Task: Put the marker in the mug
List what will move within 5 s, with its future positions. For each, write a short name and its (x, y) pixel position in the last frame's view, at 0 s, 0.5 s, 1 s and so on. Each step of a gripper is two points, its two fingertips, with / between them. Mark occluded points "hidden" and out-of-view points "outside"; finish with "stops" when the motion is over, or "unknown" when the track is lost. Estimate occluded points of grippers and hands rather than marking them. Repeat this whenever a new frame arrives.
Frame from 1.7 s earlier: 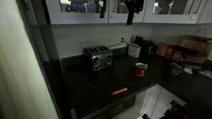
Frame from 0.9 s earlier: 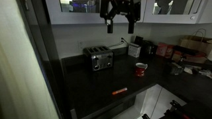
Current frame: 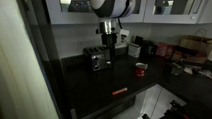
orange marker: (120, 91) (120, 91) (120, 91) (120, 91) (120, 91) (120, 91) (120, 91) (119, 90) (118, 84) (118, 73) (120, 72)
gripper: (113, 62)/(110, 68) (111, 62)/(110, 68) (108, 67)/(110, 75) (108, 75)/(114, 84) (113, 83)/(119, 91) (111, 87)/(116, 94) (112, 90)/(116, 97) (114, 92)/(115, 94) (112, 85)/(112, 86) (113, 70)/(113, 71) (115, 70)/(115, 71)

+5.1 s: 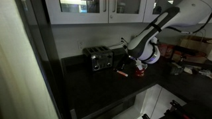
orange marker: (121, 72) (124, 68) (128, 64) (131, 56) (129, 57) (127, 59) (127, 61) (126, 64) (128, 62) (131, 58) (133, 58)
gripper: (115, 70)/(115, 71) (116, 69)/(116, 71) (124, 60)/(123, 61) (131, 48)/(130, 49) (124, 53)/(123, 54) (125, 54)/(124, 55) (120, 60)/(119, 61) (120, 62)/(120, 62) (124, 58)/(123, 59) (128, 53)/(128, 53) (135, 52)/(134, 53)

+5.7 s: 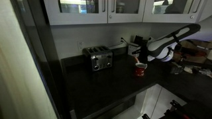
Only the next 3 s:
orange marker: (136, 58) (136, 59) (137, 59) (138, 62) (139, 65) (139, 66) (139, 67)
gripper: (133, 53)/(132, 54) (134, 54)/(133, 54) (134, 56)/(133, 56) (135, 58)/(134, 58) (137, 60)/(135, 61) (142, 52)/(137, 55) (139, 54)/(132, 58)

